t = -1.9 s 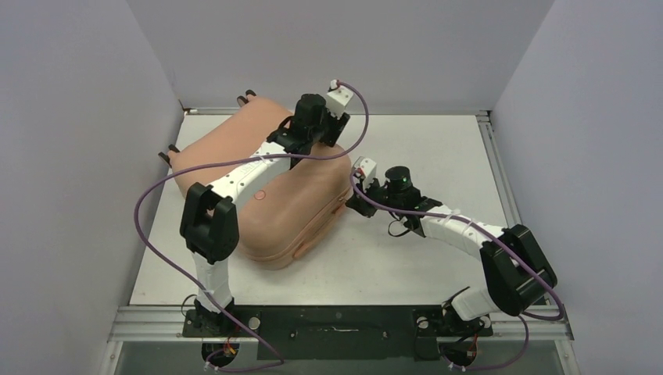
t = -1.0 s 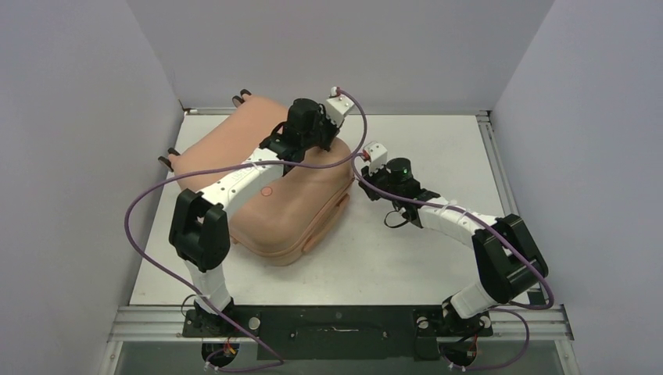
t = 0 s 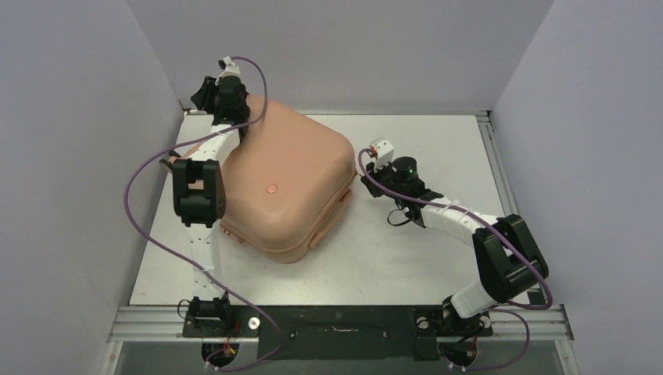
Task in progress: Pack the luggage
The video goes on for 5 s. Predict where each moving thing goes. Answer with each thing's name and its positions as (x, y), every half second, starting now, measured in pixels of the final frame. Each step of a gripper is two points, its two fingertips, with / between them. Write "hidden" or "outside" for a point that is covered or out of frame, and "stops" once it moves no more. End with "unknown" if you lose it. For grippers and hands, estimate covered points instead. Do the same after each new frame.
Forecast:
pink hard-shell suitcase: (270, 179) (278, 178) (285, 176) (287, 179) (282, 187) stops
robot's left gripper: (193, 98)/(200, 99) (205, 95)/(208, 96) (214, 94)/(216, 94) (223, 90)/(224, 91) (248, 84)/(249, 85) (290, 88)/(292, 89) (289, 88)/(290, 89) (280, 81)/(303, 96) (193, 108)/(228, 114) (177, 151)/(213, 154) (176, 157)/(213, 158)
robot's right gripper: (363, 178)/(365, 177) (364, 170)/(366, 169) (364, 152)/(366, 151) (365, 155)/(366, 153) (366, 183)/(367, 181) (362, 178)/(363, 176) (354, 170)/(355, 169) (360, 156)/(377, 142) (393, 186)/(403, 156) (368, 260)/(350, 231) (352, 259)/(334, 233)

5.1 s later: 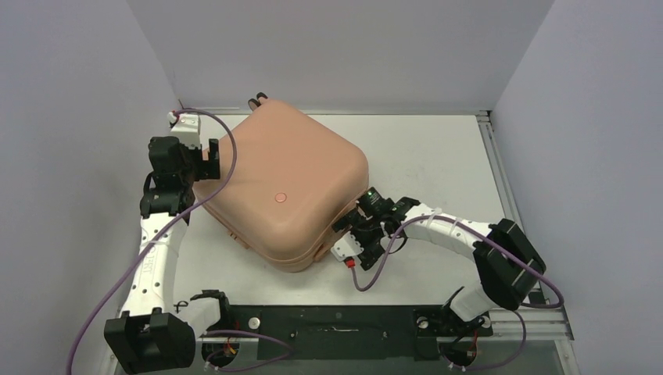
pink hard-shell suitcase: (282, 184) (286, 179) (286, 179) (294, 182) (306, 186) (329, 194) (343, 197) (339, 192) stops
robot's left gripper: (176, 158)/(212, 159) (178, 155)/(214, 158) (154, 125)/(192, 124) (158, 134)/(188, 137) (183, 146)/(212, 155) (228, 165)/(255, 179) (236, 174)/(264, 189) (212, 169)/(244, 180) (220, 157)/(253, 179) (217, 201)/(249, 230) (235, 222)/(258, 258)
robot's right gripper: (361, 254)/(342, 228) (397, 213)/(388, 185) (406, 193)/(406, 166) (407, 171)/(422, 141) (410, 166)/(434, 148) (426, 154)/(456, 145) (425, 172)/(452, 165) (414, 163)/(441, 155) (419, 156)/(448, 134) (411, 195)/(429, 160) (415, 239)/(423, 196)

